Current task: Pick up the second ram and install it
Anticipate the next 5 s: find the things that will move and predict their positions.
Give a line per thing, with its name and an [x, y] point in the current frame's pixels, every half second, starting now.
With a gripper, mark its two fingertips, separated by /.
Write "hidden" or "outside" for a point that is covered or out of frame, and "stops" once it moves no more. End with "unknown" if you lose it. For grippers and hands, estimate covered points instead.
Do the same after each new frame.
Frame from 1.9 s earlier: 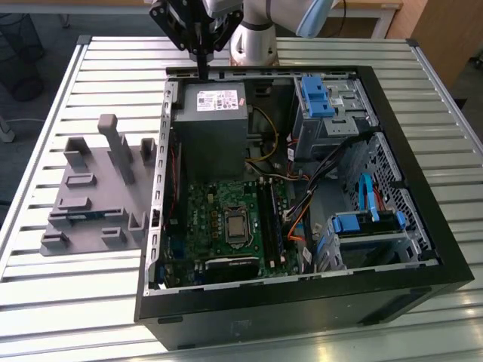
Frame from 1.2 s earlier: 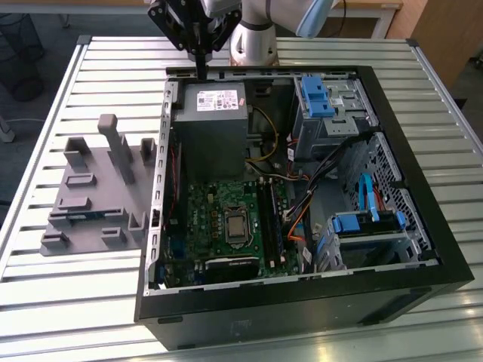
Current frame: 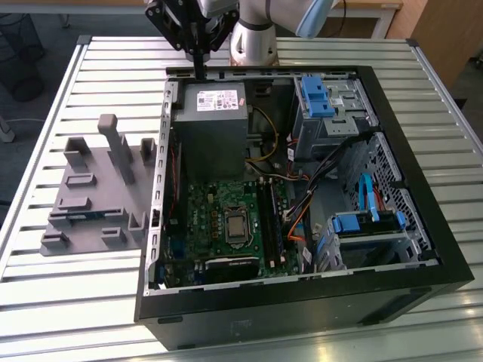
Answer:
black robot gripper: [198, 79]/[202, 79] [197, 79]/[201, 79] [196, 79]/[200, 79] [195, 79]/[199, 79] [194, 79]/[198, 79] [193, 79]/[197, 79] [191, 79]/[196, 79] [190, 79]/[195, 79] stops

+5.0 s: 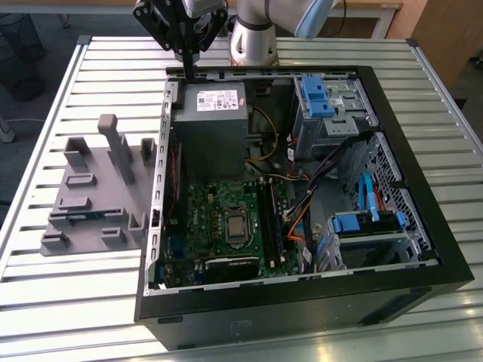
black robot gripper: [187, 79]/[192, 79] [186, 79]/[191, 79] [185, 79]/[189, 79] [183, 79]/[188, 79] [182, 79]/[187, 79] [181, 79]/[186, 79] [180, 79]/[185, 79] [179, 80]/[183, 80] stops

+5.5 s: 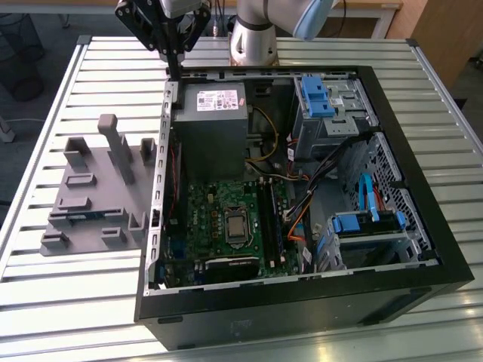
black robot gripper: [174, 80]/[178, 80] [173, 80]/[177, 80] [171, 80]/[176, 80] [170, 80]/[174, 80] [169, 80]/[173, 80] [167, 80]/[172, 80] [166, 80]/[171, 80] [165, 80]/[170, 80] [164, 80]/[168, 80] stops

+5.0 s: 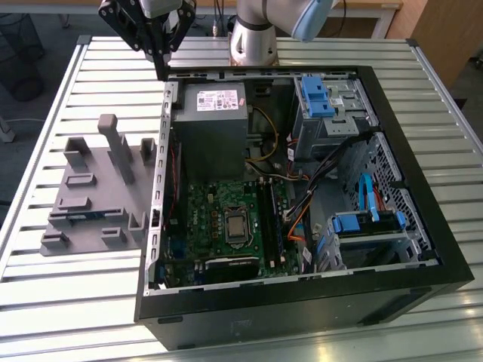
black robot gripper: [161, 80]/[165, 80] [159, 80]/[164, 80] [158, 80]/[162, 80] [156, 80]/[161, 80] [155, 81]/[160, 81] [154, 81]/[158, 81] [152, 81]/[157, 81] [150, 81]/[155, 81] [149, 81]/[153, 81] stops

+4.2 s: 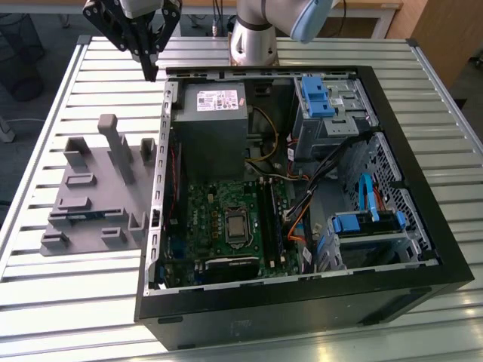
black robot gripper: [148, 81]/[152, 81] [147, 81]/[151, 81] [145, 81]/[149, 81] [143, 81]/[148, 81] [142, 81]/[147, 81] [141, 81]/[145, 81] [139, 81]/[144, 81] [137, 81]/[142, 81] [136, 81]/[140, 81] stops

